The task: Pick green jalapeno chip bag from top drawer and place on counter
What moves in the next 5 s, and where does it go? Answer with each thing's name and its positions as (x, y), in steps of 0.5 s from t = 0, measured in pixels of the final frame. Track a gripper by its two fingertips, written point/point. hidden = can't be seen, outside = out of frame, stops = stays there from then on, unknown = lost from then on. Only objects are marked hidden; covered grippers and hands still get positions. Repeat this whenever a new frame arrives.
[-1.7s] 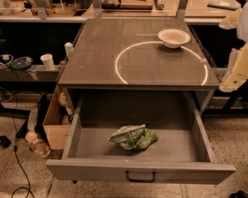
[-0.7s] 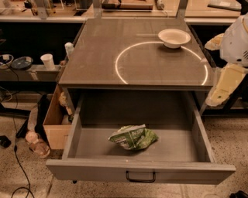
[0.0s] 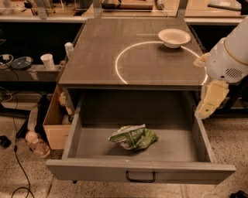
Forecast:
robot gripper: (200, 116)/(195, 63) (190, 123)/(187, 71) (180, 129)/(180, 79) (171, 130)/(172, 80) (165, 133)/(167, 83) (161, 137)/(163, 88) (157, 142)/(158, 92) (157, 147)/(157, 99) (154, 151)/(155, 105) (150, 154)/(151, 109) (144, 154)/(145, 111)

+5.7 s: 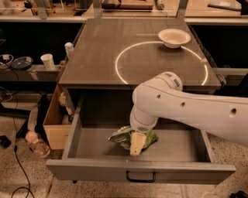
green jalapeno chip bag: (134, 137) (134, 137) (134, 137) (134, 137) (134, 137) (136, 133) (140, 125) (144, 113) (146, 99) (147, 84) (147, 68)
robot gripper: (134, 154)/(136, 114) (134, 150)/(136, 120) (133, 145)/(135, 126) (133, 142)/(134, 131) (133, 139)/(134, 135) (136, 135)/(136, 131) (140, 126)/(141, 123) (144, 115)/(145, 111) (146, 101)/(147, 97) (146, 84)/(147, 80) (145, 67)/(146, 63)

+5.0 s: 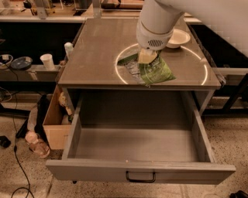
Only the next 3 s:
green jalapeno chip bag: (147, 68) (143, 62) (139, 58) (139, 58) (139, 58) (138, 61) (140, 66)
robot gripper: (145, 67)/(146, 63) (140, 59)/(141, 55) (137, 55)/(138, 52) (135, 55)/(136, 52) (135, 56)/(136, 52) (135, 60)/(137, 49) (134, 67)/(138, 40)

